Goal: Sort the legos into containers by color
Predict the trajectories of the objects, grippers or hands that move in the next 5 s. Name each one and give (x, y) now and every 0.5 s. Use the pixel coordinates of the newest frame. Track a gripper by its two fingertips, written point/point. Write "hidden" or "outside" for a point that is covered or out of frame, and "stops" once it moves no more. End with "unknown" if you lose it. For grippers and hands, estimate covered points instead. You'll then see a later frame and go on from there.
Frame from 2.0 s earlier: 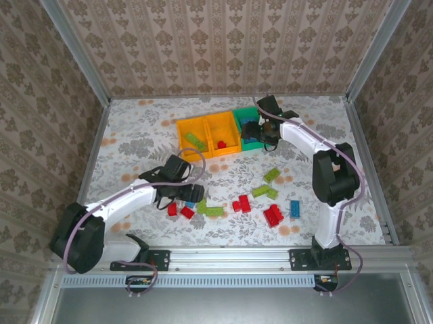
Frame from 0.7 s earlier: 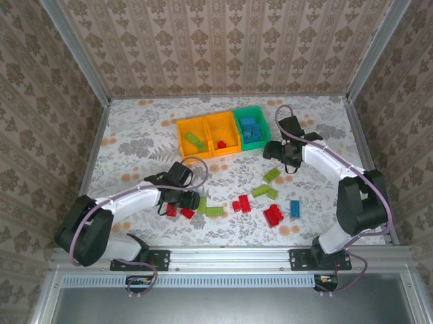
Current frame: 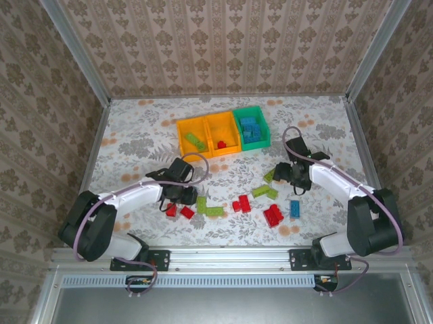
small blue brick: hidden (204, 148) (240, 124) (257, 120) (256, 128) stops
long blue brick: (295, 209) (295, 209) (295, 209) (294, 208) (292, 206) (272, 153) (254, 126) stops
red brick: (171, 210) (171, 210) (171, 210) (171, 210) (171, 210) (171, 210) (171, 210) (171, 210) (171, 210) (171, 210) (177, 196)
red brick: (187, 213) (187, 213) (187, 213) (187, 213) (187, 213) (187, 213) (187, 213) (187, 213) (188, 213) (191, 219) (195, 225)
robot's left gripper: (186, 197)/(192, 198) (199, 159)/(205, 160) (235, 132)/(241, 133) (253, 126)/(258, 126) (250, 128)/(262, 128) (231, 126)/(251, 128) (188, 164)/(210, 164) (162, 199)/(184, 195) (161, 209)/(179, 205) (167, 209)/(175, 207) (172, 200)/(179, 199)
robot's right gripper: (279, 177)/(299, 183) (281, 191)/(301, 197) (285, 203)/(303, 210) (287, 206)/(299, 210) (288, 201)/(295, 203) (269, 148)/(275, 150) (253, 122)/(258, 124) (246, 117)/(260, 123) (247, 115)/(263, 122) (257, 116)/(274, 124) (261, 135)/(279, 141)

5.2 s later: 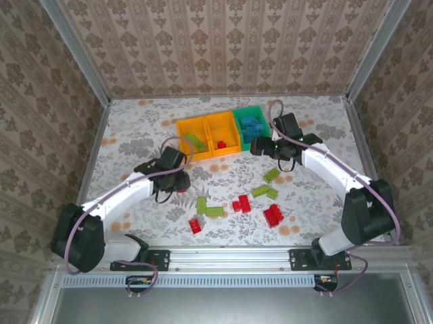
red brick: (181, 186) (212, 140) (220, 140) (224, 141) stops
robot's left gripper: (178, 184)/(185, 183) (209, 139)/(215, 139) (220, 129)/(227, 128) (220, 131)/(235, 130) (204, 139)/(224, 139) (180, 187)/(201, 186) (178, 217)/(198, 214) (187, 224)/(201, 221) (190, 226)/(200, 224) (187, 223)/(195, 222) (198, 166)/(206, 166)
robot's right gripper: (255, 148)/(274, 152) (251, 167)/(270, 169) (257, 187)/(277, 188) (272, 203)/(288, 205) (273, 209)/(286, 210) (272, 207)/(286, 209) (268, 204)/(283, 206) (269, 203)/(284, 205) (271, 203)/(286, 205) stops

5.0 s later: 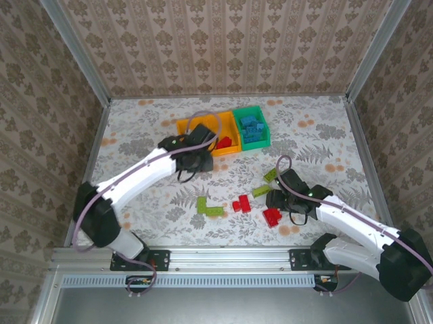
long red brick: (244, 203) (244, 203) (244, 203) hidden hidden (235, 167) (227, 134) hidden (216, 140) stops
robot's left gripper: (199, 165)/(206, 165) (220, 131)/(227, 132) (213, 127)/(227, 127) (206, 122)/(227, 121) (196, 135)/(217, 134) (181, 162)/(203, 161) (204, 183)/(226, 191) (219, 195)/(240, 207) (225, 193)/(240, 208) (227, 197)/(235, 212) (231, 199)/(234, 207)
robot's right gripper: (271, 200)/(285, 202) (266, 199)/(280, 201) (248, 210)/(262, 208) (241, 211)/(254, 208) (241, 206)/(247, 205) (240, 169)/(246, 168) (225, 135)/(231, 135) (216, 130)/(231, 132) (231, 126)/(248, 129) (264, 130)/(281, 136) (277, 162)/(294, 168)

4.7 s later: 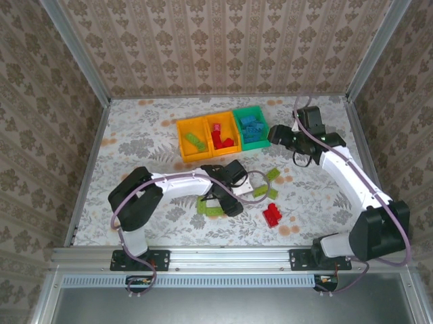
long red brick: (275, 212) (275, 212) (275, 212) (275, 212) (275, 212) (275, 211) (270, 201) (251, 175) (232, 148) (223, 133) (223, 134)
long red brick: (270, 218) (270, 218) (270, 218) (270, 218) (269, 217) (266, 216) (260, 217) (260, 217) (260, 217) (260, 217) hidden
robot's left gripper: (229, 195)/(236, 210) (231, 198)/(234, 204) (229, 168)/(233, 173) (225, 132)/(230, 135) (219, 131)/(229, 135) (213, 121)/(234, 126) (209, 137)/(230, 142) (208, 161)/(229, 169) (217, 183)/(237, 196) (228, 188)/(248, 201) (247, 203)/(263, 218)
robot's right gripper: (271, 135)/(288, 142) (279, 173)/(295, 178) (267, 204)/(284, 206) (267, 206)/(281, 208) (269, 208)/(281, 210) (272, 208)/(279, 208) (270, 198)/(275, 198) (246, 149)/(251, 150) (225, 125)/(229, 126) (217, 125)/(235, 130) (258, 115)/(279, 123)

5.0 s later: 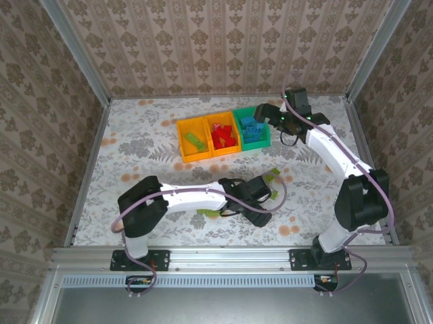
lime green brick: (271, 175) (271, 175) (271, 175) (271, 175) (271, 175) (271, 175) (267, 172) (234, 151) (203, 136) (193, 141) (190, 145)
robot's left gripper: (247, 203)/(263, 218) (252, 213)/(262, 223) (245, 205)/(250, 208) (226, 143)/(232, 145) (221, 128)/(227, 129) (210, 129)/(230, 132) (188, 139)/(211, 144) (170, 181)/(194, 182) (173, 197)/(197, 196) (175, 201)/(199, 200) (185, 204)/(207, 203)
robot's right gripper: (257, 115)/(278, 123) (281, 128)/(302, 138) (283, 142)/(303, 151) (270, 181)/(290, 188) (269, 183)/(288, 193) (265, 168)/(281, 178) (265, 169)/(271, 172) (229, 142)/(235, 144) (199, 136)/(204, 138) (185, 125)/(199, 132) (193, 128)/(209, 134)

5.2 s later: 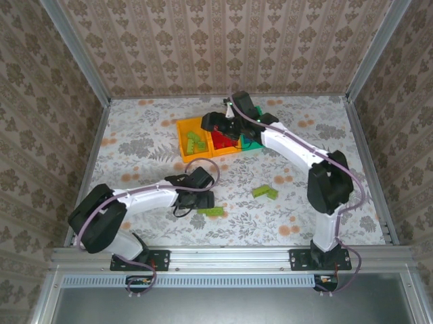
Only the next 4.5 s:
lime green brick: (202, 205) (199, 182) (197, 157) (193, 139) (194, 136) (200, 137) stops
lime green brick: (260, 191) (260, 191) (260, 191) (260, 191) hidden (260, 192) hidden (202, 138) (199, 138) (195, 138)
robot's left gripper: (190, 203)/(208, 202) (193, 201)/(201, 201) (195, 165)/(203, 164) (189, 135)/(196, 134) (185, 128)/(195, 126) (177, 134)/(199, 131) (169, 136)/(191, 133) (160, 160)/(183, 158) (175, 193)/(199, 193) (192, 202)/(216, 205)
robot's right gripper: (203, 125)/(220, 131) (234, 153)/(253, 155) (252, 183)/(273, 182) (250, 194)/(272, 189) (249, 193)/(270, 186) (250, 194)/(267, 188) (250, 193)/(263, 188) (218, 155)/(229, 154) (194, 134)/(204, 138) (188, 128)/(205, 136)

